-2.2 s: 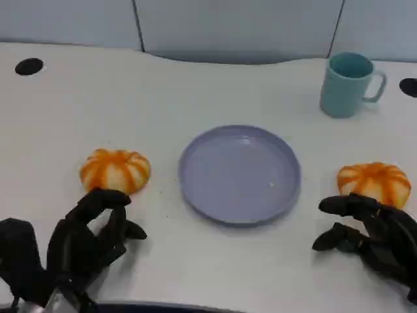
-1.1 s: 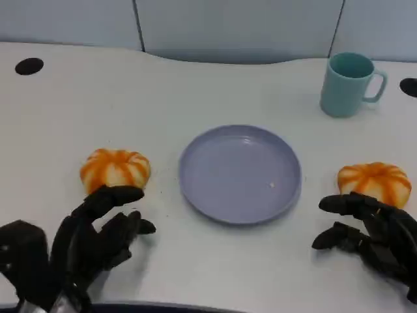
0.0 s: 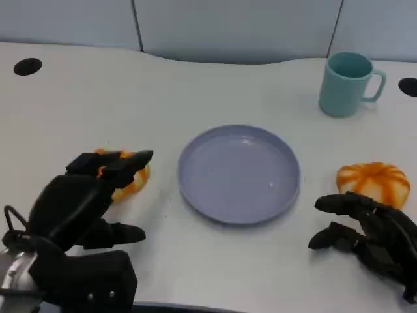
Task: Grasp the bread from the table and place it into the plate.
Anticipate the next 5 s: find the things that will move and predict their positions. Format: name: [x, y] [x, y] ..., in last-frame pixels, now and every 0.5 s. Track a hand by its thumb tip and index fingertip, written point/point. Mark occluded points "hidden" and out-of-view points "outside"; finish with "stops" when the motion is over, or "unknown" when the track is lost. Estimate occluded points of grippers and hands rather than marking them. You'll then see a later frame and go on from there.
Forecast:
left robot hand: [144, 235]/[152, 153] [130, 215]/[138, 135] [119, 192]/[125, 118] [117, 185]/[126, 124] [123, 192]/[131, 137] [129, 203]/[135, 151] [127, 205]/[136, 155] [128, 206]/[137, 156] [128, 210]/[140, 159] [127, 210]/[139, 162] [127, 210]/[138, 165]
right robot hand: [309, 246]/[315, 205] [308, 245]/[315, 204] [308, 245]/[314, 203] [306, 245]/[313, 204] [306, 247]/[312, 206] [306, 248]/[312, 207] [307, 248]/[313, 206] [305, 248]/[312, 207] [305, 250]/[313, 209] [306, 253]/[314, 212] [308, 254]/[316, 214]

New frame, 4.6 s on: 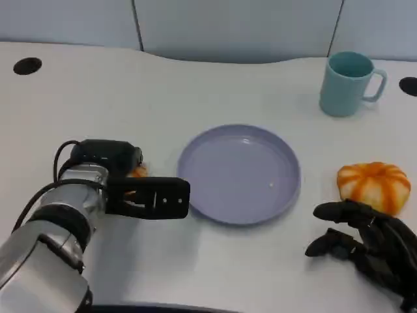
orange striped bread roll: [115, 175] [115, 177] [117, 165] [119, 154] [125, 132] [161, 122] [195, 129] [221, 142] [220, 157] [224, 172] [225, 176]
left robot hand: [126, 210]/[138, 163] [128, 211]/[137, 165] [129, 199]/[137, 154] [131, 188]/[136, 142] [137, 165]/[143, 119] [168, 156]/[181, 112] [197, 163]/[217, 121] [219, 176]/[244, 136] [218, 189]/[244, 149] [219, 191]/[254, 140] [231, 179]/[254, 120]
right robot hand: [306, 254]/[314, 213] [308, 254]/[316, 215] [308, 254]/[316, 213] [308, 253]/[315, 212] [308, 252]/[314, 209] [307, 249]/[313, 208] [306, 248]/[313, 207] [305, 246]/[313, 206] stops

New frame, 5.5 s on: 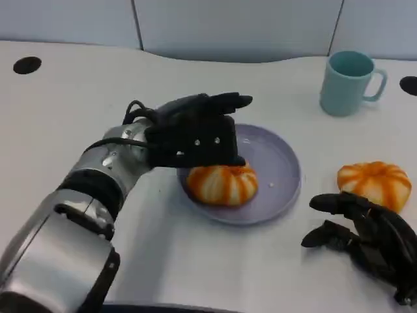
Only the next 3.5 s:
left robot hand: [244, 162]/[251, 99] [215, 147]/[221, 89] [179, 147]/[188, 96] [166, 167]/[160, 122] [164, 192]/[149, 150] [159, 216]/[143, 174] [157, 230]/[142, 189] [156, 237]/[145, 197]
right robot hand: [302, 244]/[310, 203] [303, 244]/[311, 204] [303, 245]/[311, 205] [304, 248]/[311, 207] [304, 251]/[310, 209] [305, 253]/[310, 210] [307, 253]/[312, 210] [311, 252]/[317, 209]

